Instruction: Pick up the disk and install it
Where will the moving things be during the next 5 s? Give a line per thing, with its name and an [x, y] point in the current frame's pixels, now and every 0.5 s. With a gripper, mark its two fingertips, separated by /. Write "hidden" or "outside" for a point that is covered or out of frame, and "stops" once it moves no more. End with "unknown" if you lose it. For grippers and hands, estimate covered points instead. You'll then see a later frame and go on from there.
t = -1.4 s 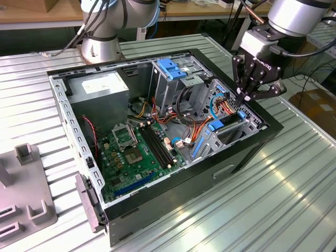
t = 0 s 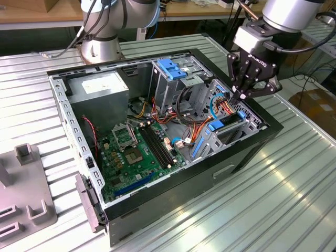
gripper: [236, 100]/[236, 100] [235, 95]/[235, 95] [233, 92]/[233, 92] [230, 91]/[230, 92] [227, 91]/[232, 95] [228, 93]/[233, 96] [230, 95]/[235, 98] [228, 96]/[233, 99] [230, 97]/[232, 98] [231, 100]/[233, 102] [231, 105]/[233, 106]

